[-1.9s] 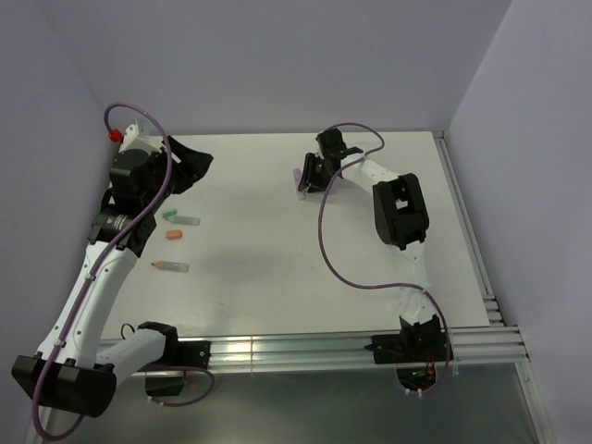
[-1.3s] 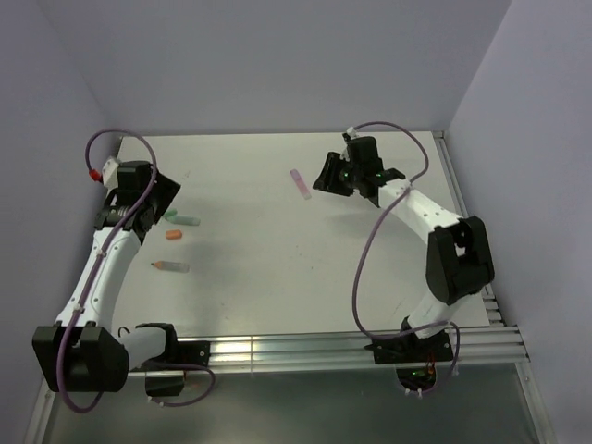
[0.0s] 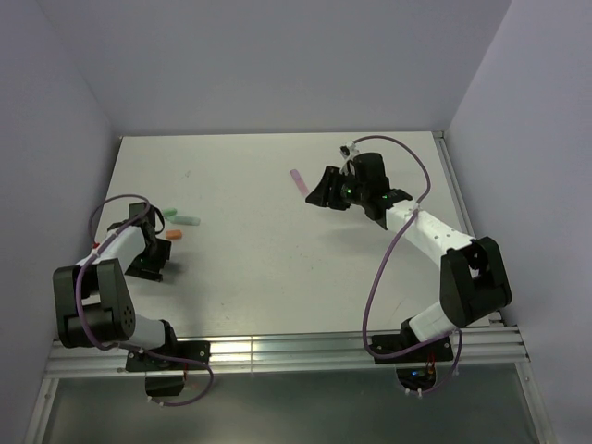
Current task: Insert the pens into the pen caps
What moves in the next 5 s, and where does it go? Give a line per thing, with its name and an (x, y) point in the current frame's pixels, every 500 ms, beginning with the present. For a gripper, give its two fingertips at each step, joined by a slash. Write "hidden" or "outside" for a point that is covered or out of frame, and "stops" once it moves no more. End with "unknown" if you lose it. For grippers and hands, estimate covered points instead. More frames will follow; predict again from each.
orange highlighter pen: (170, 266) (166, 268) (170, 227) (220, 196) (253, 189) (265, 192) (271, 192) (275, 192) (277, 193) (282, 196) (286, 206)
robot's left gripper: (159, 280)/(165, 260) (160, 274)/(162, 268) (163, 230)/(167, 224) (213, 189)/(217, 185) (246, 177)/(251, 175) (261, 183)/(267, 181) (267, 184)/(273, 181) (269, 183)/(275, 180) (268, 186)/(274, 183) (217, 173)/(229, 165) (167, 222)/(178, 204)
robot's right gripper: (307, 200)/(317, 201) (307, 200)/(317, 201) (285, 206)/(293, 206) (268, 210)/(274, 208) (261, 205)/(271, 202) (258, 198)/(270, 195) (260, 200)/(269, 199) (263, 201)/(267, 200) (264, 203)/(267, 203) (272, 205)/(275, 204) (277, 216)/(279, 215)

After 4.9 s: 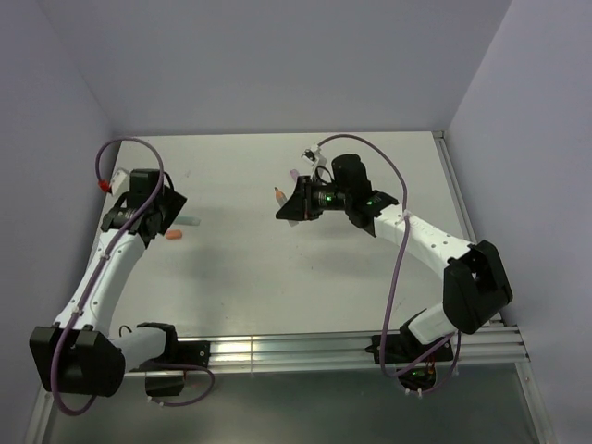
robot's left gripper: (168, 218)/(180, 201) (169, 240)/(175, 227) (154, 239)/(155, 236) (157, 236)/(159, 235) (162, 228)/(163, 227) (167, 234)/(167, 234) (177, 240)/(177, 240) (170, 245)/(173, 238) (173, 248)/(179, 234) (176, 243)/(181, 231) (177, 238)/(181, 228)

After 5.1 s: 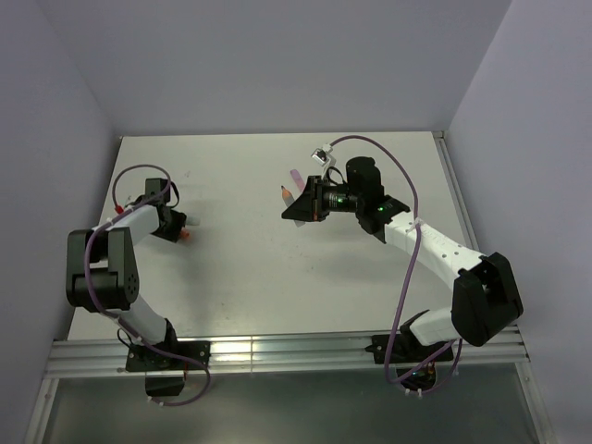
orange highlighter pen: (292, 205) (292, 207) (280, 214) (262, 200) (260, 195) (263, 192) (265, 191) (266, 190) (268, 188) (274, 188) (281, 189)
orange pen cap: (183, 234) (190, 233) (205, 177) (227, 148) (243, 150) (244, 157) (246, 159) (250, 161) (257, 164) (264, 165) (270, 165)
robot's left gripper: (177, 237)/(182, 227) (184, 233)/(186, 228) (202, 170)/(203, 166) (232, 145)/(231, 143) (244, 147)/(243, 146) (244, 155)/(243, 154) (245, 155)/(244, 154) (249, 158)/(249, 157) (257, 162)/(257, 161) (265, 161)/(265, 160) (271, 164)/(271, 164)
robot's right gripper: (283, 215)/(285, 214) (283, 215)/(285, 215) (269, 225)/(271, 224) (249, 210)/(250, 209) (249, 205)/(250, 204) (252, 201)/(253, 200) (252, 201)/(254, 201) (254, 199)/(256, 199) (257, 197)/(258, 196) (261, 195)/(262, 194) (268, 196)/(268, 195)

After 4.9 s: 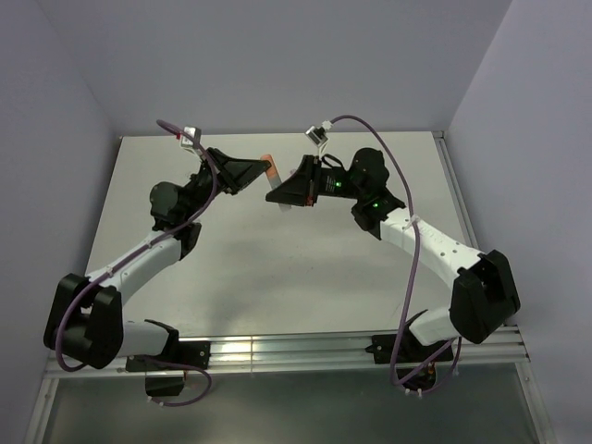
orange highlighter pen: (279, 189) (284, 191) (292, 193) (295, 197) (300, 199) (307, 189) (314, 177) (321, 173) (321, 180) (321, 187) (321, 188)
orange pen cap: (268, 165) (275, 166) (287, 168) (290, 172) (295, 175) (303, 167) (312, 157) (321, 155) (321, 165) (322, 175) (320, 176)
robot's left gripper: (270, 163)/(269, 163) (276, 164)/(276, 165) (289, 166)/(289, 168) (293, 170)/(294, 172) (298, 174)/(298, 176) (299, 169)/(301, 171) (246, 135)/(254, 133) (209, 147)/(218, 141) (204, 158)/(213, 152) (180, 185)/(192, 169) (175, 218)/(185, 196)
robot's right gripper: (266, 195)/(267, 194) (271, 196)/(272, 195) (279, 199)/(279, 197) (283, 204)/(282, 201) (287, 206)/(287, 204) (287, 203)/(287, 201) (291, 192)/(293, 191) (312, 177)/(321, 178) (319, 196)/(334, 198) (324, 183)/(351, 189) (317, 194)/(342, 198)

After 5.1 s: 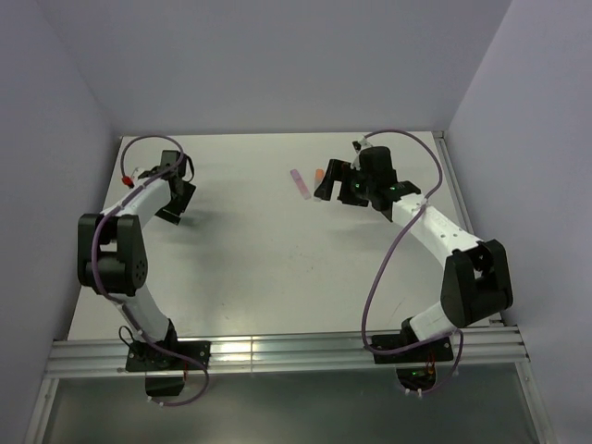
green highlighter pen: (183, 220) (183, 220) (181, 220) (199, 207) (231, 195) (263, 192) (272, 191) (275, 192) stops
robot's left gripper: (176, 219)/(186, 199) (175, 225)/(183, 209) (177, 225)/(181, 217) (184, 224)/(187, 219) (230, 188)/(235, 184) (259, 189)/(264, 185) (270, 189)/(275, 186) (272, 189)/(277, 186) (269, 186)/(278, 181) (268, 182)/(275, 178) (269, 182)/(276, 178)
robot's right gripper: (316, 194)/(341, 198) (314, 192)/(339, 197) (313, 192)/(338, 196) (309, 191)/(332, 194) (279, 205)/(296, 203) (268, 201)/(283, 199) (270, 202)/(278, 201) (274, 201)/(277, 201) stops

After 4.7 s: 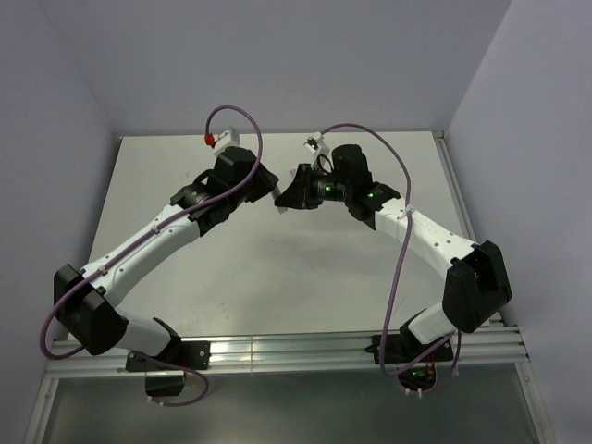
green highlighter pen: (276, 194) (276, 194) (276, 194) (279, 195) (280, 195) (288, 199) (293, 202) stops
robot's left gripper: (268, 182)/(275, 178) (269, 182)/(276, 178) (269, 182)/(275, 178) (275, 183)/(282, 180) (273, 182)/(280, 179) (207, 167)/(215, 156) (168, 185)/(175, 172) (142, 218)/(142, 218) (152, 215)/(152, 215) (159, 212)/(159, 212) (166, 219)/(166, 219)
robot's right gripper: (275, 203)/(278, 203) (275, 203)/(277, 203) (273, 203)/(277, 203) (272, 205)/(276, 205) (273, 205)/(276, 204) (282, 208)/(285, 208) (285, 211)/(287, 211) stops

